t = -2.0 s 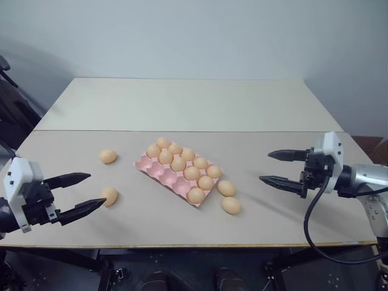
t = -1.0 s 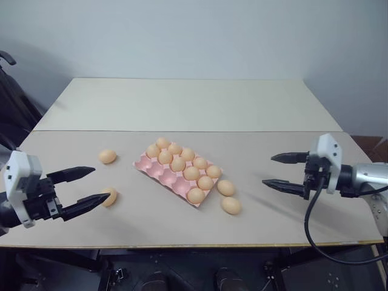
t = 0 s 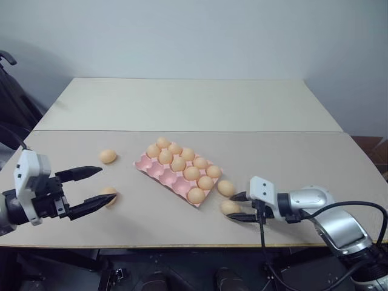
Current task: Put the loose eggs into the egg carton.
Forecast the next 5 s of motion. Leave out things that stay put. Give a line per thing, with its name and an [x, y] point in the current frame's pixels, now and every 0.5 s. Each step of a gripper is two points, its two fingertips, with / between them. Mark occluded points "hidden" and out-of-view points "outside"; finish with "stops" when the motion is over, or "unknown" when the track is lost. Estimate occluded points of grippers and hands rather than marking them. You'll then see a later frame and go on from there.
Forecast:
brown egg: [230, 208] [229, 186] [181, 171] [180, 178] [178, 185] stops
brown egg: [227, 189] [226, 189] [224, 188] [224, 188] [223, 187] [223, 187] [223, 187] [225, 186] [221, 178] [175, 168] [164, 169]
brown egg: [109, 196] [107, 197] [105, 198] [105, 199] [105, 199] [105, 199] [105, 199] [105, 199] [104, 199] stops
left gripper: [103, 169]/[117, 194] [103, 169]/[118, 195] [107, 167]/[121, 193] [102, 167]/[116, 193] [98, 167]/[112, 192] [90, 168]/[104, 193] [90, 170]/[105, 193] [94, 169]/[110, 194] [93, 171]/[109, 195] [93, 172]/[109, 196] [87, 174]/[103, 198]
right gripper: [230, 198]/[226, 215] [231, 178]/[225, 191] [182, 164]/[176, 175] [209, 159]/[203, 177] [236, 153]/[229, 179] [263, 167]/[258, 195] [247, 171]/[242, 196] [225, 174]/[217, 193] [218, 170]/[211, 183] [174, 160]/[166, 174] [180, 161]/[174, 180]

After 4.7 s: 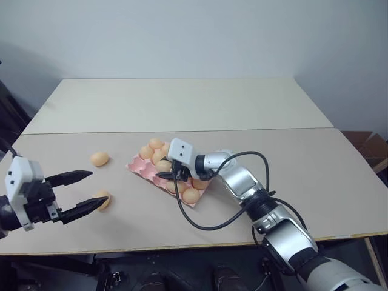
brown egg: [164, 167] [164, 170] [164, 173] [165, 175] [166, 175] [167, 175] stops
brown egg: [101, 201] [102, 200] [103, 199] [104, 198] [105, 198] [109, 185] [120, 175] [136, 172] [151, 169] [156, 168] [156, 168]
brown egg: [100, 159] [101, 158] [102, 158] [104, 157] [105, 157] [106, 157] stops
left gripper: [93, 173]/[109, 197] [83, 175]/[99, 199] [73, 178]/[89, 200] [71, 180]/[86, 201] [98, 183]/[113, 200] [116, 175]/[126, 186] [116, 165]/[126, 177] [109, 160]/[123, 175] [103, 154]/[119, 174] [83, 166]/[102, 186] [83, 153]/[105, 168]
right gripper: [162, 159]/[155, 175] [192, 163]/[187, 183] [222, 167]/[219, 191] [245, 169]/[244, 198] [242, 166]/[240, 195] [241, 164]/[239, 193] [241, 162]/[238, 191] [242, 159]/[238, 189] stops

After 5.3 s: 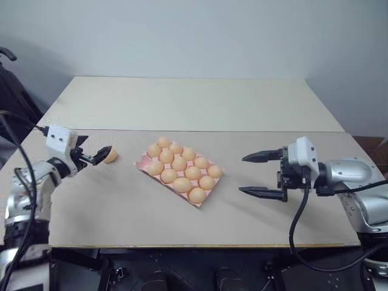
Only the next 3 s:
brown egg: [109, 156] [110, 155] [113, 152] [140, 156] [145, 164] stops
left gripper: [89, 136]/[112, 146] [105, 149]/[126, 156] [110, 147]/[127, 151] [142, 146]/[154, 155] [142, 140]/[157, 154] [117, 137]/[133, 155] [87, 168]/[102, 192]

